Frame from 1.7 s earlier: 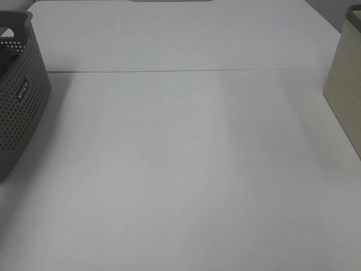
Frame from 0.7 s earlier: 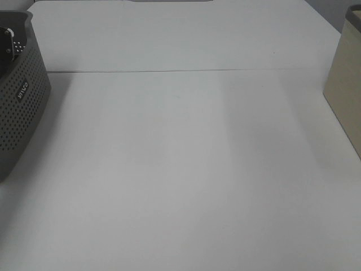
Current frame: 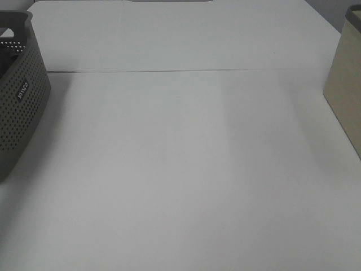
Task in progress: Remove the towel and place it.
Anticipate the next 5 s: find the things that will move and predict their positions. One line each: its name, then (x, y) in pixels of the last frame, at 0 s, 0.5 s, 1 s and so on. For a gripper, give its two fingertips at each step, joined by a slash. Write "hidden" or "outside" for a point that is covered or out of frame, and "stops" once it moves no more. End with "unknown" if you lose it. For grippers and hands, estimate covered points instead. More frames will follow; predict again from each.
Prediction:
dark grey towel: (5, 61) (5, 55) (26, 49) (66, 44) (104, 40) (121, 48) (128, 52) (128, 57) (137, 60) (194, 55) (235, 50)
right gripper: outside outside outside outside (315, 64)/(315, 79) (214, 70)/(216, 84) (163, 85)/(166, 97) (164, 95)/(168, 107) (171, 98)/(175, 109) outside outside

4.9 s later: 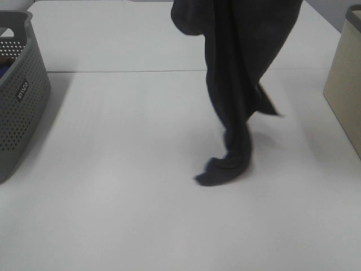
dark grey towel: (243, 51) (188, 44) (173, 43) (178, 35) (173, 31) (185, 30) (188, 33) (186, 40) (190, 42) (181, 47) (178, 71)

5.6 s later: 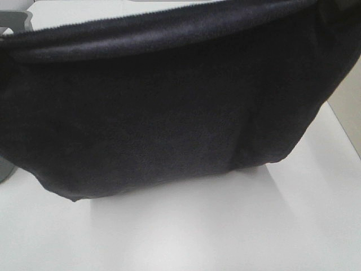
dark grey towel: (175, 99) (177, 169) (179, 194) (180, 196) stops
left gripper: outside (27, 223)/(34, 213) (30, 263)/(38, 258) outside outside outside outside outside (99, 206)/(138, 223) (88, 116)/(124, 119) (86, 113)/(122, 114)
right gripper: outside (319, 172)/(326, 185) (316, 240)/(323, 251) outside outside outside outside outside (284, 198)/(320, 194) (264, 127)/(296, 125) (256, 108)/(283, 108)

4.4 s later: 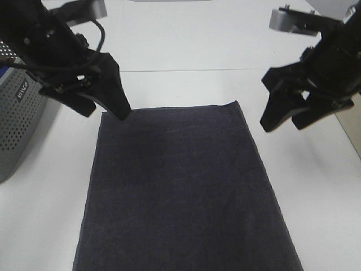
dark grey towel: (182, 196) (182, 196) (182, 196) (182, 196) (182, 196) (182, 196) (182, 196) (182, 196) (180, 192) (177, 177) (177, 174)
left gripper: (89, 116)/(125, 120) (86, 113)/(123, 115) (84, 110)/(120, 110) (85, 114)/(120, 111) (87, 119)/(119, 113) (96, 122)/(122, 115) (111, 121)/(127, 118) (119, 122)/(124, 121) (120, 106)/(124, 104) (129, 64)/(133, 62) (138, 55)/(143, 52)
right gripper: (266, 130)/(298, 128) (257, 112)/(286, 111) (249, 94)/(274, 94) (244, 100)/(266, 102) (239, 109)/(260, 114) (234, 114)/(250, 118) (229, 114)/(237, 114) (228, 113)/(231, 112) (229, 103)/(232, 103) (231, 64)/(235, 65) (230, 53)/(235, 55)

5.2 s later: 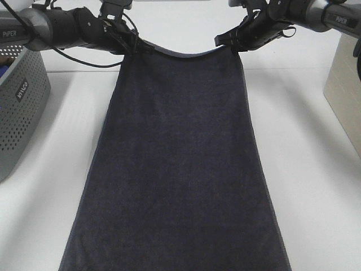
dark grey towel: (177, 173) (177, 172) (175, 176) (175, 178) (175, 179) (172, 178) stops
left gripper: (141, 53)/(147, 50) (142, 52)/(147, 48) (144, 63)/(151, 58) (144, 74)/(150, 65) (142, 75)/(147, 61) (131, 74)/(129, 55) (125, 76)/(128, 63) (114, 60)/(128, 54) (95, 29)/(120, 30) outside outside
right gripper: (230, 49)/(235, 51) (229, 47)/(234, 49) (227, 55)/(231, 58) (224, 63)/(229, 66) (222, 63)/(228, 67) (225, 61)/(232, 67) (226, 66)/(235, 71) (230, 62)/(245, 64) (237, 50)/(263, 49) (279, 12)/(309, 9) (329, 9)/(351, 1)

